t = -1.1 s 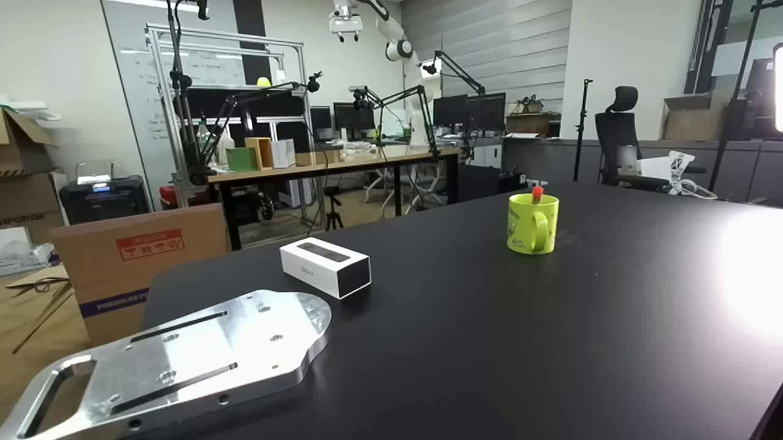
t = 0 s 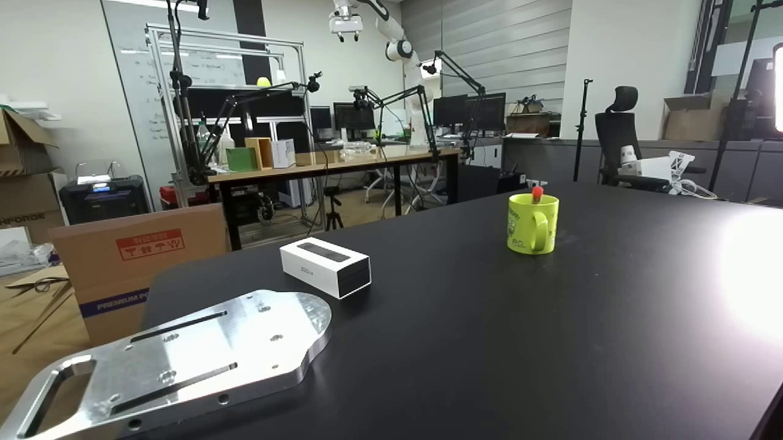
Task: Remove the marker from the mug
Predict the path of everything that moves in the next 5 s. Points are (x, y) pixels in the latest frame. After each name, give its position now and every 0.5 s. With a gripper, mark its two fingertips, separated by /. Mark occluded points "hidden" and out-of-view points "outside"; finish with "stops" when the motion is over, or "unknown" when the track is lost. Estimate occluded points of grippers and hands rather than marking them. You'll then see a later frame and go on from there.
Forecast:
gripper: outside outside outside (675, 69)/(687, 86) (605, 110)/(622, 139) (598, 118)/(613, 149) (595, 118)/(612, 150) (571, 122)/(586, 156) (545, 144)/(556, 178) (533, 171)/(541, 204) (532, 188)/(535, 205)

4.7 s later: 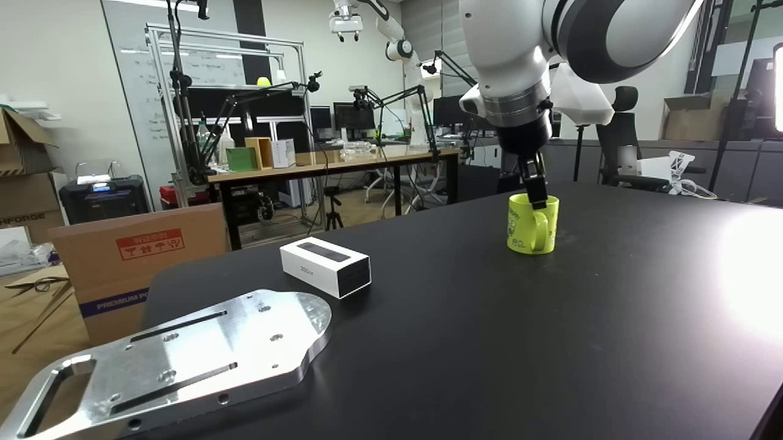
red-capped marker: (533, 219) (532, 212) (527, 195) (514, 163) (519, 163) (561, 187) (602, 212) (630, 234) (646, 254) (649, 260) (650, 263)
gripper: (532, 181)/(538, 207) (533, 195)/(535, 203) (526, 177)/(526, 184) (514, 130)/(514, 137) (513, 134)/(516, 142) (570, 152)/(578, 160) (594, 188)/(603, 196) (617, 228)/(627, 236) (620, 248)/(629, 256) (616, 261)/(626, 269) (614, 264)/(623, 272)

